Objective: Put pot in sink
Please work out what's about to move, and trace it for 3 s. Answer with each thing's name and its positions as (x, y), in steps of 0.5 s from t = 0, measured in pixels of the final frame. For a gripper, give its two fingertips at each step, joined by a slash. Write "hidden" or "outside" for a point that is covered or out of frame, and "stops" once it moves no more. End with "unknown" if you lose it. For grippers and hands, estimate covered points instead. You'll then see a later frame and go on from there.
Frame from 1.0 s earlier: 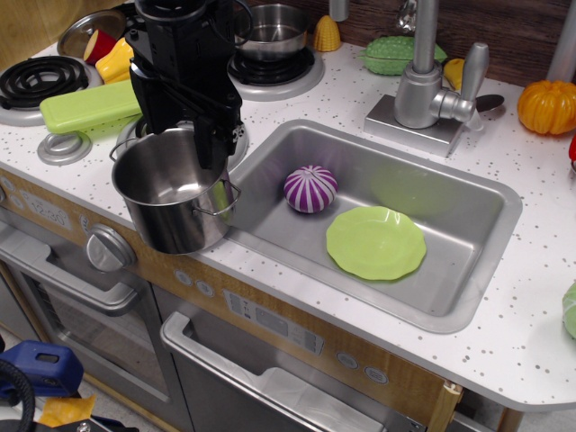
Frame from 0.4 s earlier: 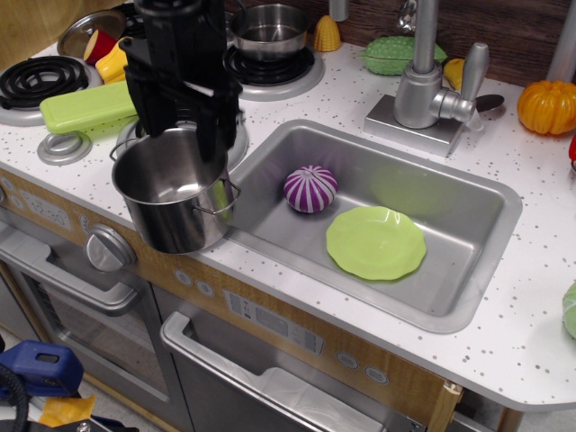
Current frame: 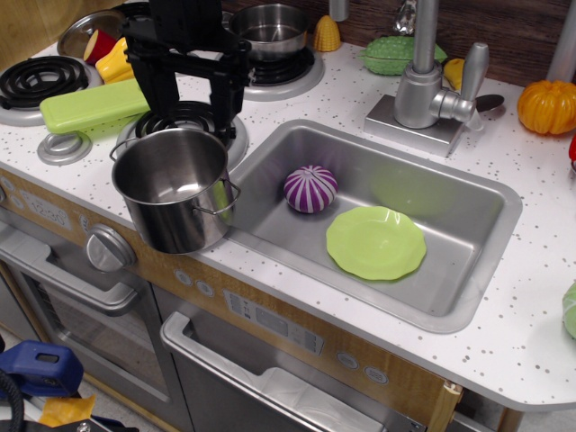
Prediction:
tall steel pot: (176, 190) (176, 190) (176, 190) (176, 190) (178, 185) (255, 133) (328, 154)
black robot gripper: (166, 117)/(223, 130) (174, 142)/(236, 149) (187, 159)/(249, 162) (199, 182)/(241, 184) (224, 193)/(238, 197) (304, 146)/(315, 150) (375, 167)/(384, 170)

